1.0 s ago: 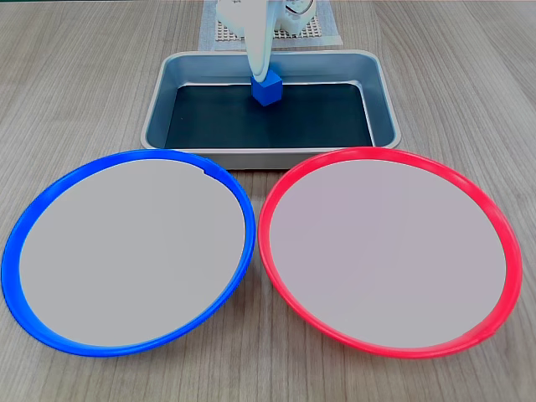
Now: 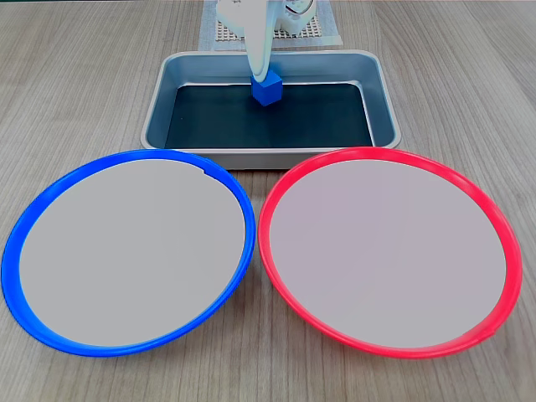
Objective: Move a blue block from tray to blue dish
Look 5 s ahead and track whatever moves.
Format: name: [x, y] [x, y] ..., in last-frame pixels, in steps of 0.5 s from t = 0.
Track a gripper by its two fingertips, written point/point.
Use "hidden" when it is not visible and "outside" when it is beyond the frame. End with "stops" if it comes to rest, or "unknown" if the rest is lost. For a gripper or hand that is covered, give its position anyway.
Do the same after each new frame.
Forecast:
blue block: [266, 87] [266, 87] [266, 87] [266, 87] [265, 88] [262, 89] [268, 75] [166, 183] [141, 263] [138, 278] [138, 278]
white robot gripper: [259, 80]/[260, 77] [267, 80]/[267, 75] [223, 26]/[231, 23] [238, 51]/[274, 38] [242, 83]/[283, 62] [242, 105]/[279, 93] [248, 89]/[287, 87] [151, 183]/[191, 201] [118, 174]/[146, 185] [168, 67]/[173, 64] [253, 58]/[254, 54]

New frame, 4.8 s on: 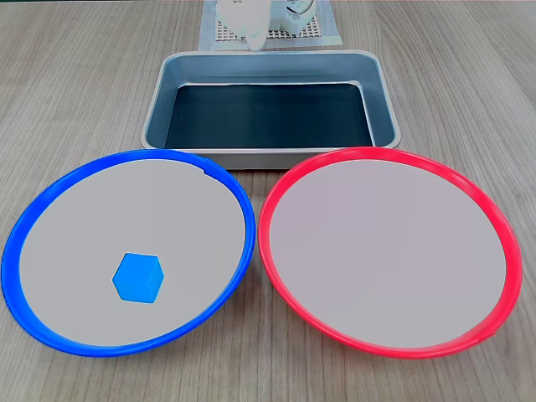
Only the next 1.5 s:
white robot gripper: [255, 49]/[256, 46] [251, 71]/[251, 66] [250, 80]/[250, 75] [251, 80]/[251, 75]

